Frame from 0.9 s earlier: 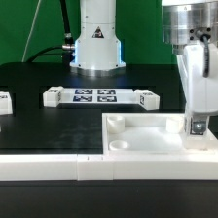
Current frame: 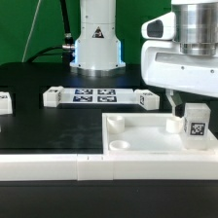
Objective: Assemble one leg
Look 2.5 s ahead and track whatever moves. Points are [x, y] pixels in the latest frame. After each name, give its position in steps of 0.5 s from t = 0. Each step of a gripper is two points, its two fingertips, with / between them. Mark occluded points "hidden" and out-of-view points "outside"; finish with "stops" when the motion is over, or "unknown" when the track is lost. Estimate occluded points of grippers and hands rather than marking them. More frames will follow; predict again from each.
gripper: [185, 116]/outside [177, 119]/outside [182, 121]/[209, 122] [185, 121]/[205, 122] [189, 119]/[205, 124] [192, 118]/[200, 125]

